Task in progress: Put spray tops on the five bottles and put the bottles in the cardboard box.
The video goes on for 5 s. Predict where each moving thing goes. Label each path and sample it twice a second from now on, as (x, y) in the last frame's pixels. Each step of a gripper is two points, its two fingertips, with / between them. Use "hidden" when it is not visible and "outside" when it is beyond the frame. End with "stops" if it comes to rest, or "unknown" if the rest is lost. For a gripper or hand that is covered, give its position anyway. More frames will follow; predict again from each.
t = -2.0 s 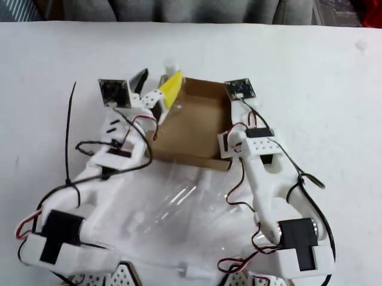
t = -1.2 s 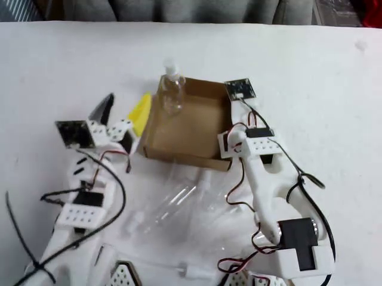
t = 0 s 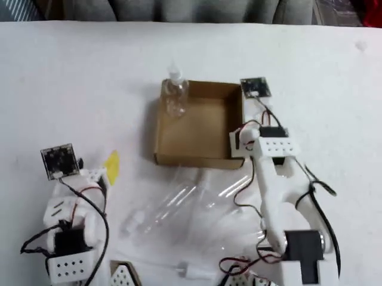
white spray top: (189, 270) (189, 270) (189, 270) hidden hidden hidden hidden (193, 260) (193, 261) hidden hidden
left gripper: (82, 159)/(116, 151) (86, 162)/(104, 159) (87, 163)/(93, 162) (87, 162)/(93, 161) (86, 161)/(92, 160) (86, 161)/(92, 160) (86, 161)/(92, 160) (85, 161)/(90, 160) (84, 161)/(94, 159) (84, 161)/(103, 158) (84, 161)/(104, 157)
right gripper: (248, 128)/(241, 129) (247, 141)/(239, 144) (204, 191)/(201, 198) (174, 245)/(175, 253) (170, 272)/(172, 280) (171, 273)/(173, 282) (173, 264)/(175, 276) (174, 236)/(171, 247) (175, 237)/(172, 248) (174, 252)/(174, 264) (176, 252)/(175, 264)

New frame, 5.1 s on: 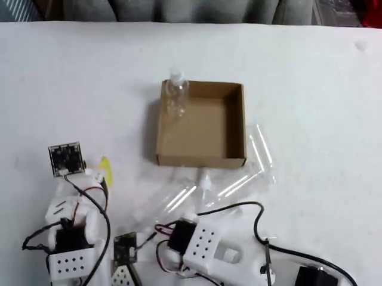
left gripper: (84, 161)/(104, 157) (84, 161)/(104, 157) (84, 161)/(104, 157) (83, 161)/(104, 157) (85, 161)/(105, 158) (102, 161)/(117, 164) (120, 161)/(129, 171) (155, 200)/(160, 216) (195, 253)/(196, 272) (199, 251)/(203, 269) (196, 245)/(202, 264)
right gripper: (176, 251)/(175, 263) (176, 247)/(176, 259) (177, 245)/(177, 256) (181, 251)/(182, 263) (192, 250)/(194, 260) (243, 222)/(239, 227) (293, 193)/(285, 194) (316, 183)/(305, 181) (320, 184)/(309, 181) (323, 184)/(312, 180) (342, 190)/(333, 185)

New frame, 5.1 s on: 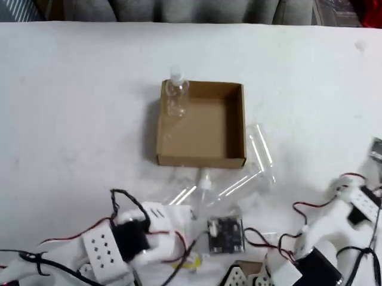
white spray top: (195, 266) hidden hidden hidden hidden hidden hidden (203, 255) hidden hidden hidden
left gripper: (194, 244)/(201, 263) (198, 258)/(202, 276) (200, 265)/(202, 284) (201, 263)/(201, 284) (203, 266)/(203, 285) (202, 260)/(201, 281) (200, 256)/(200, 275) (197, 251)/(199, 268) (199, 257)/(200, 269) (201, 262)/(200, 270) (172, 224)/(173, 230)

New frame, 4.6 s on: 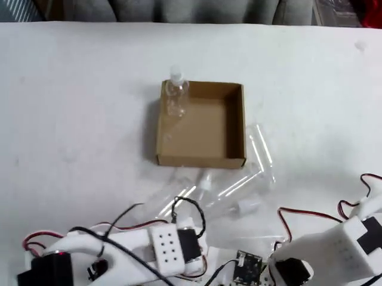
white spray top: hidden hidden (126, 180) (107, 155) (109, 156) hidden hidden hidden (109, 156) stops
left gripper: (202, 263)/(201, 270) (164, 214)/(166, 220) (127, 166)/(133, 170) (107, 146)/(123, 147) (103, 142)/(133, 141) (124, 158)/(158, 176) (137, 172)/(166, 195) (150, 185)/(173, 213) (160, 193)/(182, 224) (163, 190)/(185, 220) (166, 188)/(184, 213)
right gripper: outside outside (369, 178)/(362, 173) (343, 166)/(335, 161) (340, 166)/(332, 161) (340, 166)/(332, 161) (337, 167)/(329, 162) (333, 168)/(325, 164) (329, 169)/(321, 165) (320, 168)/(312, 164) (310, 166)/(301, 162)

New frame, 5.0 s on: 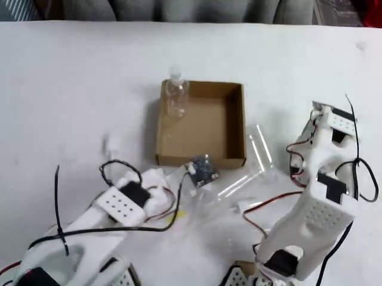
clear plastic bottle: (166, 200) (166, 200) (164, 198) (147, 190) (131, 183) (124, 179) (123, 180) (122, 181) (121, 178) (90, 166) (71, 172)
left gripper: (166, 188)/(184, 213) (166, 188)/(183, 213) (164, 187)/(177, 211) (126, 175)/(147, 189) (88, 163)/(116, 168) (104, 158)/(137, 166) (113, 160)/(148, 176) (118, 163)/(156, 185) (118, 163)/(146, 178) (75, 146)/(102, 143) (55, 160)/(81, 152)

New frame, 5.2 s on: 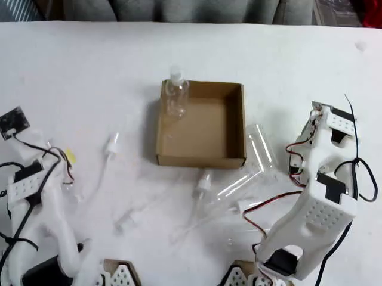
left gripper: (48, 165)/(73, 155) (51, 167)/(93, 159) (57, 184)/(85, 185) (49, 188)/(69, 191) (47, 189)/(66, 206) (57, 188)/(78, 208) (76, 180)/(96, 201) (87, 173)/(101, 194) (82, 168)/(91, 192) (78, 170)/(84, 201) (81, 170)/(88, 196)

